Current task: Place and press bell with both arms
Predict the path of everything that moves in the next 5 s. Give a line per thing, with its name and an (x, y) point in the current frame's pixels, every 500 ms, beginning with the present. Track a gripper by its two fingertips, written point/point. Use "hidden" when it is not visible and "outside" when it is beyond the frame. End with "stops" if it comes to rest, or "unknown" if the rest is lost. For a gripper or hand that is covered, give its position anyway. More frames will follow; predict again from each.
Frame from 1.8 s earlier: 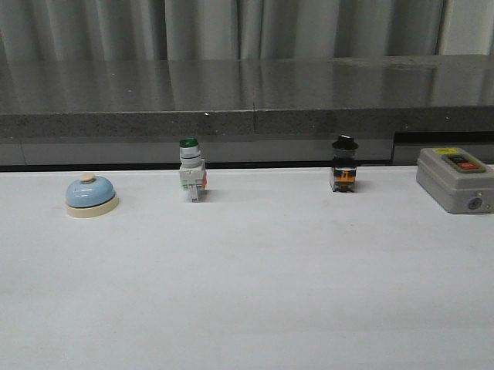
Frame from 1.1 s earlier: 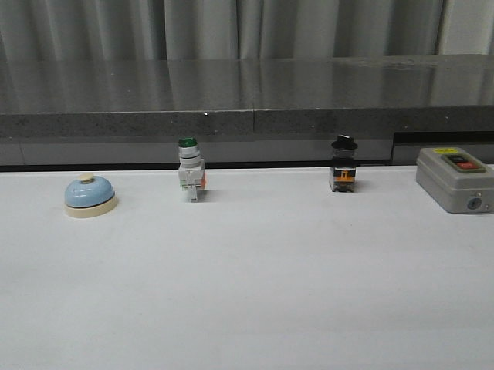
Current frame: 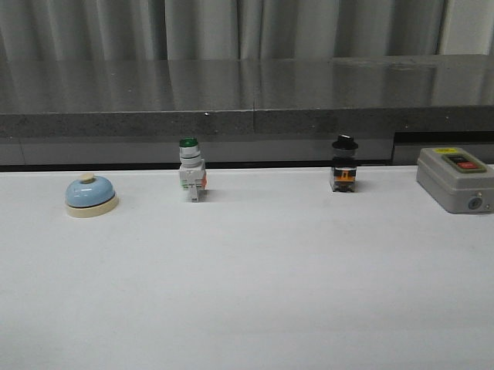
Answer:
blue bell with cream base: (91, 196) (91, 196) (91, 196) (91, 196) (91, 196) (88, 196) (83, 158) (144, 115) (235, 180) (261, 233) (263, 244)
robot's left gripper: outside outside (14, 82)/(70, 79) (70, 144)/(116, 147) (76, 186)/(120, 190) (78, 203)/(116, 207) (75, 193)/(107, 196) (129, 112)/(162, 115) (243, 188)/(280, 201) (255, 244)/(290, 260) (252, 241)/(305, 263)

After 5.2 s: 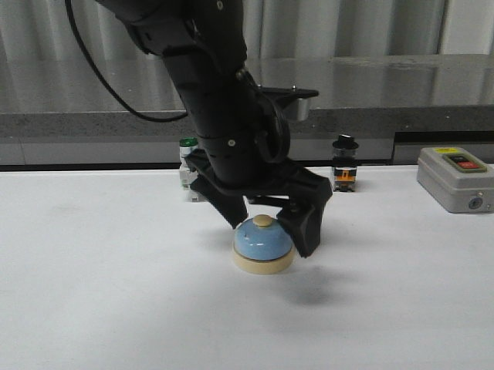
robot's left gripper: (252, 231)/(307, 253) (168, 89)/(225, 88) outside outside outside outside outside outside stops

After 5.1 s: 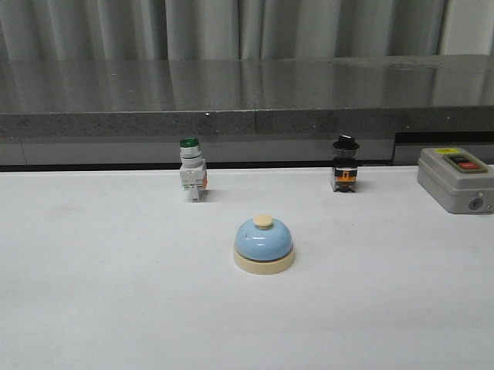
robot's right gripper: outside outside outside (410, 142)/(410, 142) (283, 177)/(283, 177) (262, 214)/(262, 214) (262, 227)/(262, 227) (265, 126)/(265, 126) (424, 33)/(424, 33) outside outside

